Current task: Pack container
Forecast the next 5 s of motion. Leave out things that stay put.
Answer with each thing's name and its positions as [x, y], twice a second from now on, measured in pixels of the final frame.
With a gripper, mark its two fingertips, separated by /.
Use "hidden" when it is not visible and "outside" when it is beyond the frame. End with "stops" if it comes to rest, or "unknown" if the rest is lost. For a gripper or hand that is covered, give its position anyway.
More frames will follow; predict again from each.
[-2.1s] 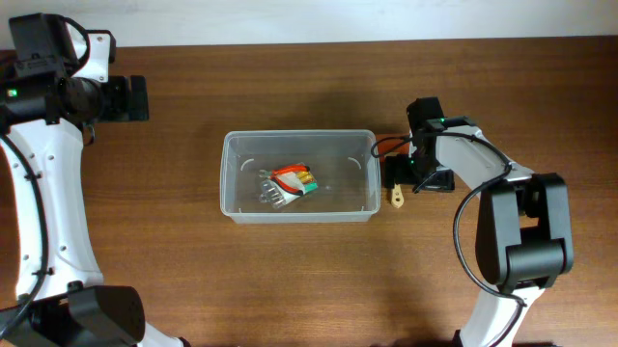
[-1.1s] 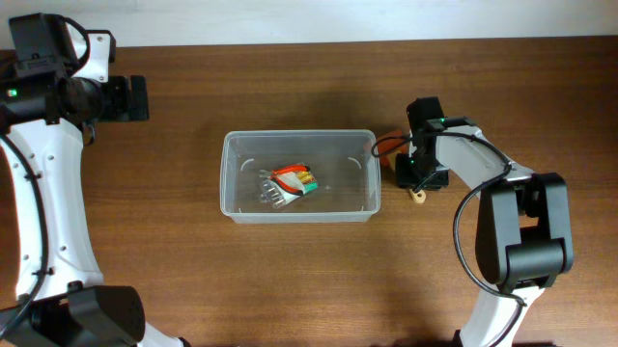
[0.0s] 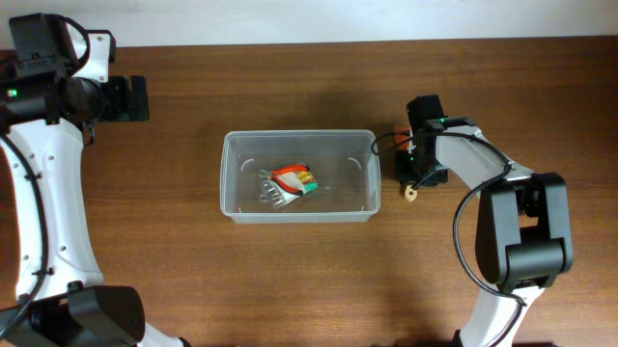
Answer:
orange scraper with wooden handle: [410, 164] [410, 164] [409, 164] [411, 165] [394, 128] [340, 122] [308, 165] [316, 176] stops
robot's left gripper: [91, 97]/[148, 97] [91, 97]/[148, 97] [91, 97]/[148, 97] [91, 97]/[148, 97] [91, 97]/[148, 97] [91, 97]/[148, 97] [93, 96]/[149, 97] [93, 96]/[149, 97] [96, 94]/[153, 97] [111, 91]/[166, 95] [111, 91]/[166, 95]
robot's right gripper: [405, 180]/[417, 181] [408, 178]/[414, 178] [409, 178]/[413, 178] [410, 180]/[414, 180] [421, 122]/[426, 122] [339, 151]/[341, 145] [327, 179]/[328, 174] [330, 195]/[346, 159] [465, 105]/[526, 100] [503, 163]/[555, 177] [467, 205]/[511, 214]

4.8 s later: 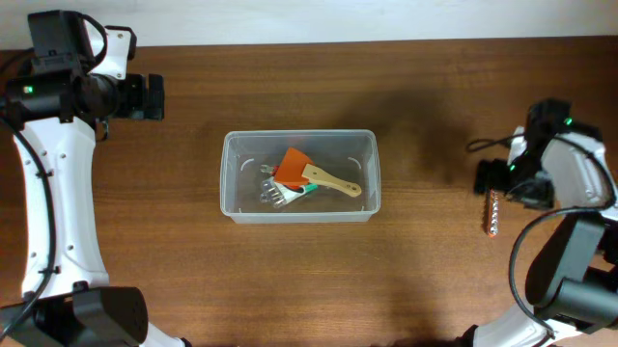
orange rail of metal sockets: [492, 208] [492, 208] [491, 208] [488, 207] [486, 206] [493, 179] hidden hidden hidden [329, 204] [329, 204]
robot's left gripper: [111, 91]/[166, 95] [111, 91]/[166, 95] [111, 92]/[166, 97] [111, 92]/[166, 97] [111, 93]/[166, 97] [111, 93]/[166, 97] [112, 93]/[166, 97] [111, 93]/[166, 97] [111, 93]/[166, 97] [114, 91]/[169, 98] [141, 51]/[195, 70]
robot's right gripper: [476, 195]/[522, 206] [462, 210]/[505, 217] [473, 211]/[493, 215] [476, 212]/[489, 214] [482, 212]/[484, 212] [482, 203]/[485, 204] [430, 125]/[433, 123] [326, 173]/[326, 170] [323, 202]/[325, 185] [337, 144]/[359, 105] [462, 68]/[514, 51]

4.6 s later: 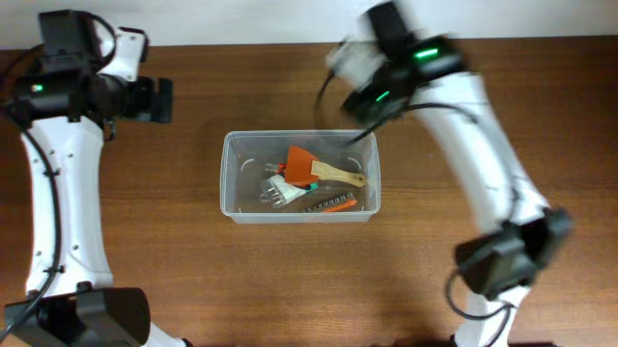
robot's left gripper: [126, 89]/[179, 99] [143, 57]/[196, 76] [139, 95]/[195, 113] [146, 160]/[202, 175] [135, 179]/[195, 190] [145, 202]/[200, 214] [156, 242]/[207, 255] stops
robot's right gripper: [363, 103]/[397, 67] [472, 75]/[524, 61] [505, 110]/[562, 105] [437, 205]/[490, 186] [429, 246]/[478, 227] [429, 247]/[478, 227] [440, 257]/[496, 237] [437, 217]/[496, 202] [433, 215]/[485, 208] [438, 213]/[491, 209] [438, 213]/[491, 209]

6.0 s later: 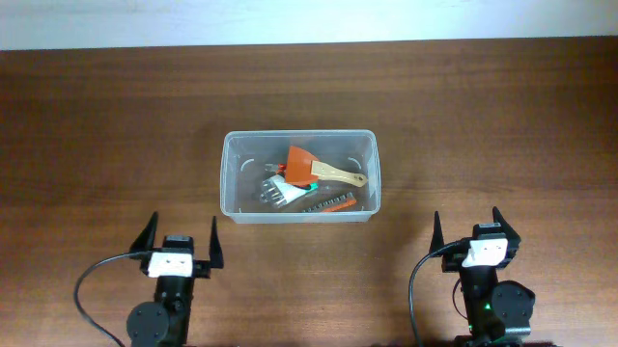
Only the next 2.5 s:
robot's left gripper: [157, 214]/[212, 218] [147, 223]/[201, 219] [158, 221]/[211, 221] stops

